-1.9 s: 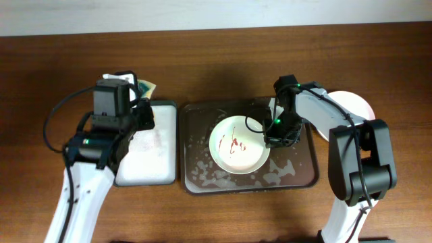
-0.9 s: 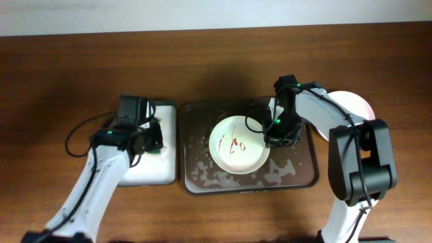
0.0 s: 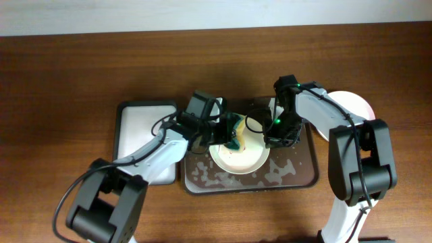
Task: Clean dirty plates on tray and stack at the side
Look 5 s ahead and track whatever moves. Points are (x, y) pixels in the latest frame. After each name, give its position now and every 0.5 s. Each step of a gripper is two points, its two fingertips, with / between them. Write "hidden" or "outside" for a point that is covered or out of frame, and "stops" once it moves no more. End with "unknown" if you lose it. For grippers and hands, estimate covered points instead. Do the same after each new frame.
green and yellow sponge: (236, 134) (244, 138) (234, 138) (231, 138) (236, 143) (233, 144) (224, 134) (227, 129) (231, 124) (217, 125) (191, 132)
robot's left gripper: (235, 132)/(235, 132) (245, 137)/(245, 137) (235, 139)/(235, 139) (225, 146)/(225, 146) (242, 138)/(242, 138) (228, 156)/(228, 156) (228, 128)/(228, 128) (231, 128)/(231, 128) (220, 125)/(220, 125) (236, 129)/(236, 129) (200, 126)/(200, 126)

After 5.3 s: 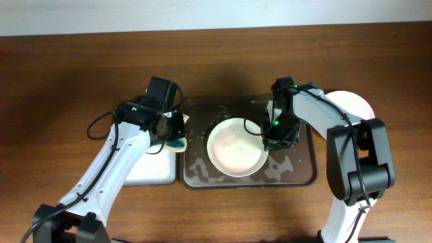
green and yellow sponge: (177, 136) (177, 136) (177, 136) (177, 136) (188, 136) (208, 136) (225, 136) (211, 140) (174, 136) (166, 137) (158, 138)
white plate: (238, 147) (239, 155) (240, 152) (242, 150) (240, 149) (235, 150) (231, 151) (229, 157) (231, 155) (248, 140) (264, 125)
robot's left gripper: (175, 132)/(175, 132) (175, 134)/(175, 134) (175, 134)/(175, 134) (175, 134)/(175, 134) (182, 129)/(182, 129) (222, 133)/(222, 133) (226, 136)/(226, 136) (213, 135)/(213, 135) (172, 133)/(172, 133) (167, 137)/(167, 137) (156, 135)/(156, 135)
robot's right gripper: (266, 150)/(266, 150) (269, 152)/(269, 152) (262, 158)/(262, 158) (283, 146)/(283, 146) (261, 147)/(261, 147) (258, 148)/(258, 148) (259, 148)/(259, 148) (258, 151)/(258, 151) (258, 157)/(260, 157) (260, 149)/(260, 149) (294, 119)/(294, 119)

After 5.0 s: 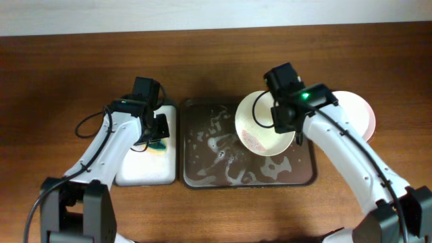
white plate: (265, 124) (250, 117) (271, 107) (310, 99) (325, 107) (340, 115) stops
robot's left gripper: (156, 135)/(156, 135) (158, 138)/(158, 138) (152, 137)/(167, 135) (140, 131)/(172, 126) (140, 131)/(172, 126) (140, 136)/(171, 127) (128, 164)/(160, 153) (119, 165)/(154, 161) stops
robot's right gripper: (294, 119)/(294, 119) (275, 109)/(275, 109) (289, 106)/(289, 106) (364, 117)/(364, 117) (374, 126)/(381, 132) (303, 127)/(320, 133) (290, 142)/(319, 142) (305, 155)/(343, 151) (310, 158)/(349, 155) (309, 146)/(347, 140) (291, 152)/(325, 143)

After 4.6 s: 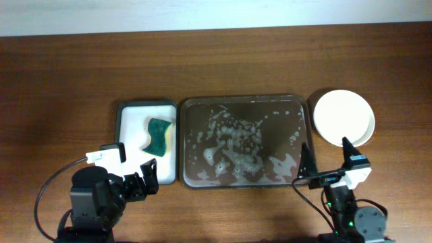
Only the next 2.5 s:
robot's left gripper: (119, 165)/(154, 161) (119, 165)/(154, 161) (119, 165)/(154, 161) (112, 160)/(147, 157) (118, 153)/(154, 155) (118, 153)/(155, 155)
robot's right gripper: (305, 144)/(342, 138) (291, 152)/(325, 143) stops

